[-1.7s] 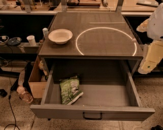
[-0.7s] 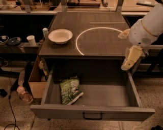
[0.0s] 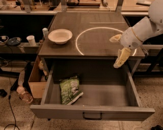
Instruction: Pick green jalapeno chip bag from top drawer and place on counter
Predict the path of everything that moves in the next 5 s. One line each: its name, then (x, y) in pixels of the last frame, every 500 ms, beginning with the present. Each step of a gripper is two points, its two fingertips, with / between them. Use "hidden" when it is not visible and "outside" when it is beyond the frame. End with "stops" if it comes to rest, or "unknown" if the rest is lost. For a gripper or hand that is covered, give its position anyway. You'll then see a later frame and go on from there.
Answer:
robot gripper: (116, 67)/(110, 40) (116, 74)/(112, 45) (117, 82)/(113, 50) (115, 89)/(113, 55) (107, 94)/(107, 60) (101, 95)/(100, 61) (94, 95)/(93, 62) (92, 95)/(91, 62) (83, 95)/(83, 62) (72, 96)/(73, 62) (65, 97)/(68, 64)

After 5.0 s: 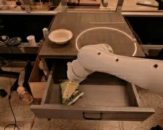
robot gripper: (65, 97)/(68, 64) (64, 99)/(67, 65) (65, 99)/(68, 68) (66, 100)/(70, 70) (68, 101)/(71, 73) (69, 101)/(72, 75) (69, 100)/(72, 76) (70, 97)/(72, 79) (71, 93)/(72, 84) (71, 92)/(72, 86) (71, 92)/(72, 86)

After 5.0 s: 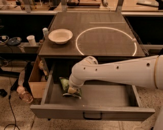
green jalapeno chip bag: (72, 87) (74, 85) (77, 82) (79, 78) (80, 70) (80, 70) (78, 66) (80, 55) (80, 49) (80, 46) (79, 42)
white paper bowl: (60, 36) (60, 36) (60, 36) (60, 36) (60, 36) (60, 36) (60, 36) (60, 36) (59, 36) (58, 36) (57, 36)
robot gripper: (71, 92)/(72, 86) (73, 89)/(74, 83) (75, 86)/(76, 80) (77, 82)/(78, 75) (77, 75)/(79, 67) (77, 74)/(78, 66) (75, 70)/(77, 62) (77, 59)/(79, 52) (78, 53)/(79, 46) (78, 50)/(79, 43) (77, 46)/(78, 40)

